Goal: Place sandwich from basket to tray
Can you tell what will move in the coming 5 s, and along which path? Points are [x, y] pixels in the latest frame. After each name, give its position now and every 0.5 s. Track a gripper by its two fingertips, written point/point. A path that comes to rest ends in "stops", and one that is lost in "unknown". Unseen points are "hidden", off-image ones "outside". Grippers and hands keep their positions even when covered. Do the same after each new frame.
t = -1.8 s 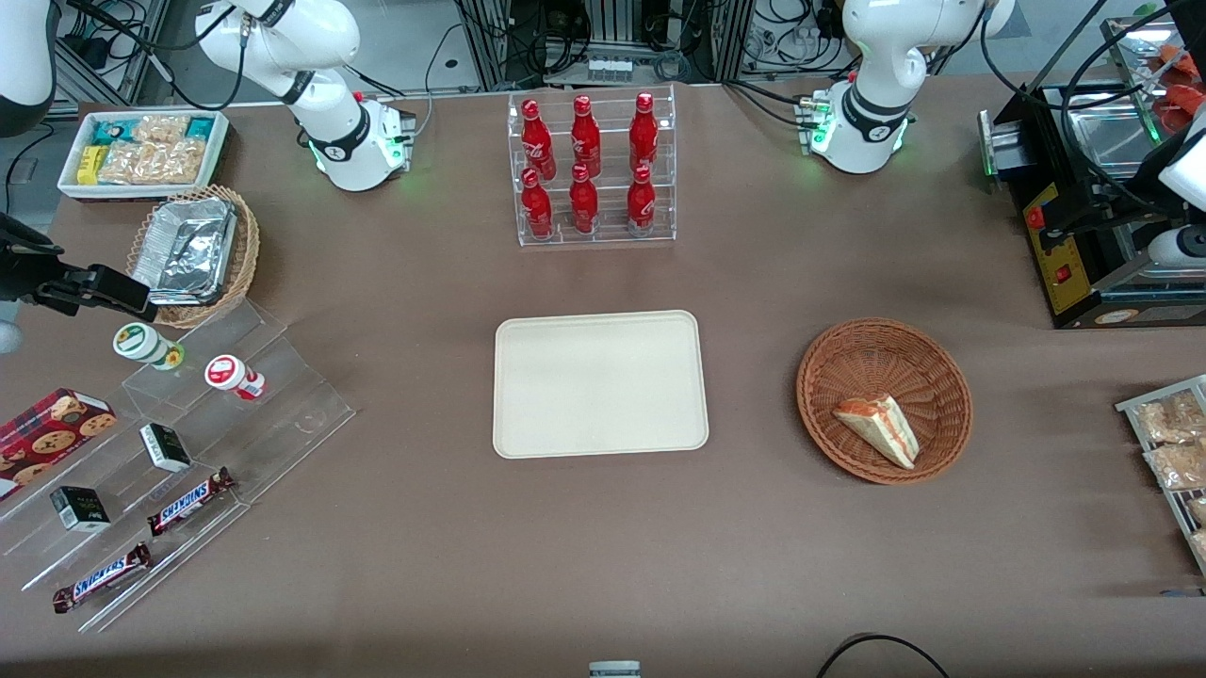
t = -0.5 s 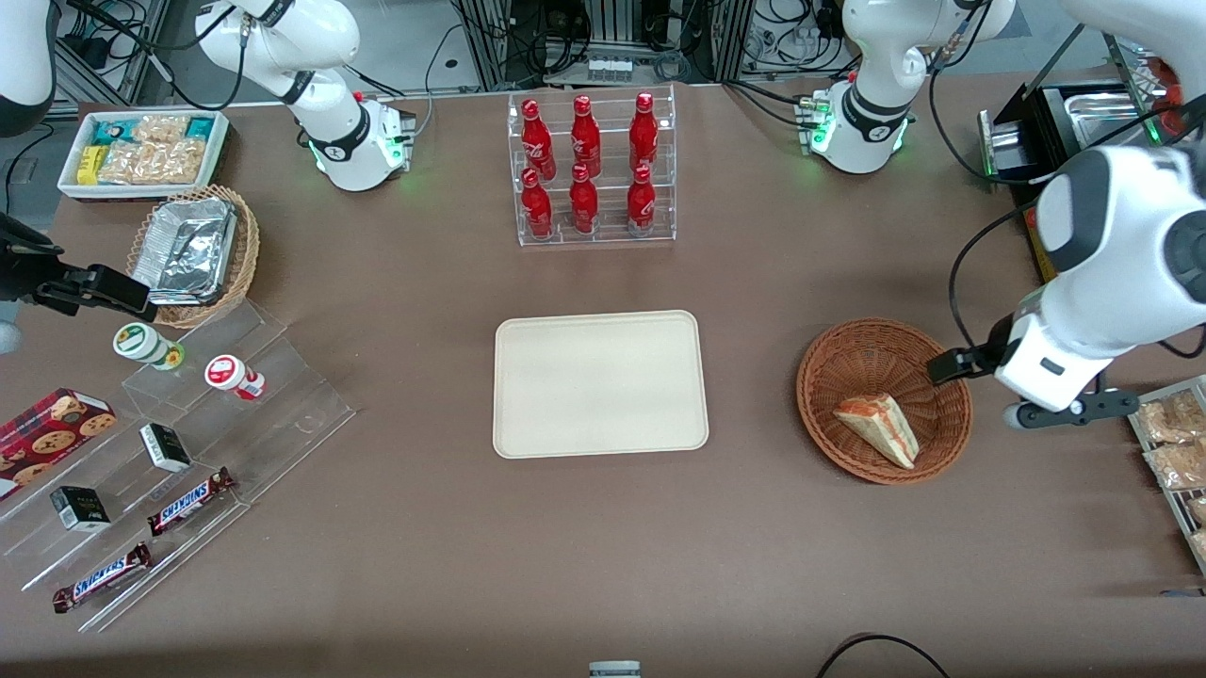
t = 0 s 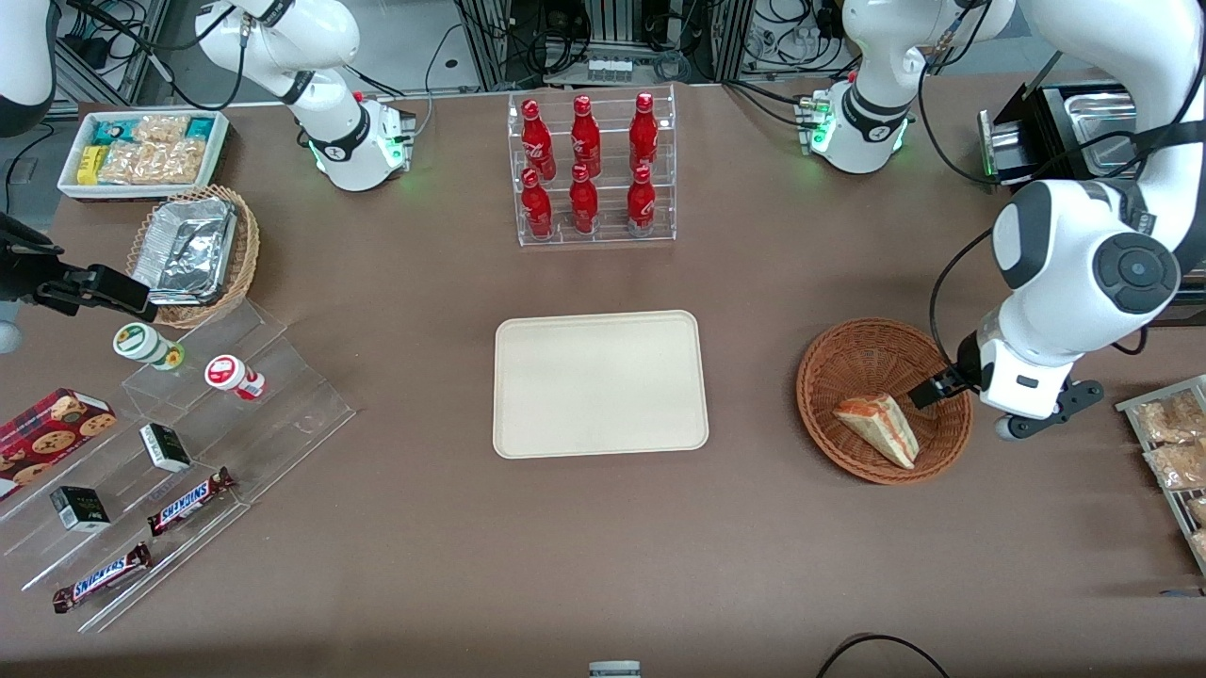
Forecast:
triangular sandwich: [878, 428] [878, 428] [878, 428] [878, 428] [878, 428] [878, 428] [877, 426] [892, 414] [840, 407] [733, 407] [632, 406]
gripper: [918, 402]/[968, 376] [895, 413]/[937, 383] [881, 414]/[922, 385] [875, 422]/[914, 392] [867, 427]/[906, 398] [857, 428]/[893, 402] [868, 419]/[878, 412] [895, 399]/[902, 395] [849, 393]/[857, 389] [715, 384]/[724, 383] [626, 375]/[634, 375]

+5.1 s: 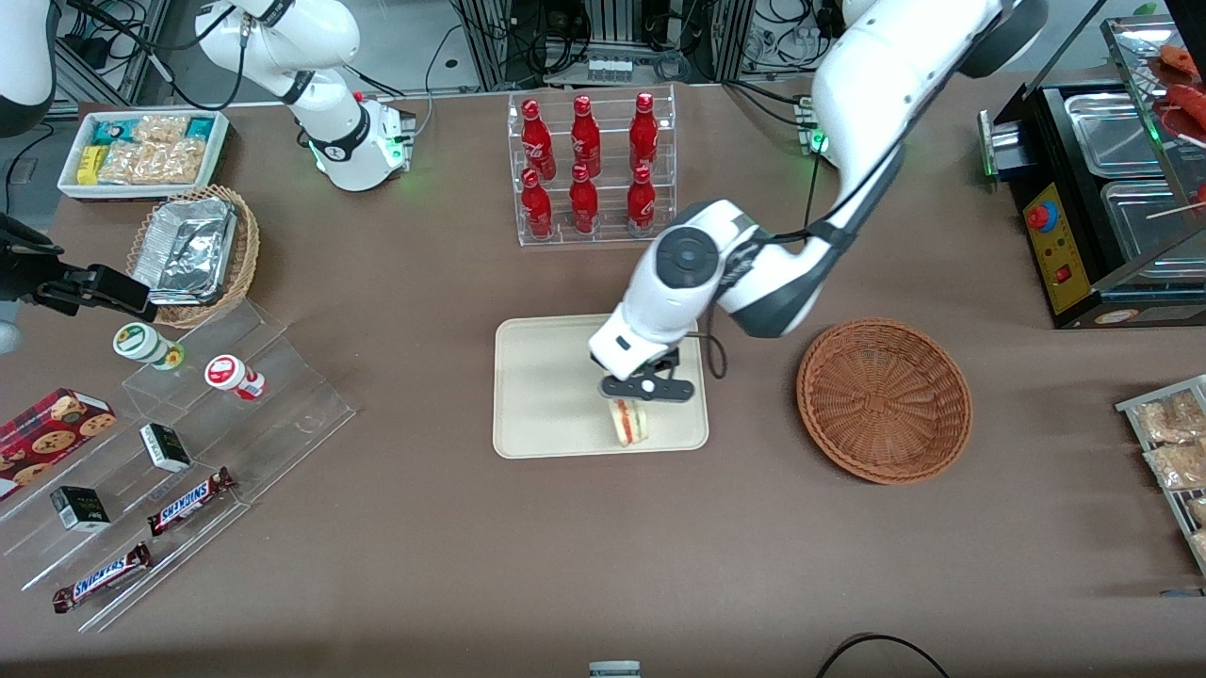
triangular sandwich: [627, 405] [596, 400] stops
gripper: [620, 375]/[628, 375] [588, 370]/[596, 371] [593, 368]/[600, 369] [588, 365]/[609, 369] [571, 362]/[621, 371] [597, 355]/[655, 356] [699, 379]/[762, 366] [779, 382]/[844, 364] [862, 358]/[931, 347] [943, 323]/[1015, 315] [1003, 279]/[1079, 271]

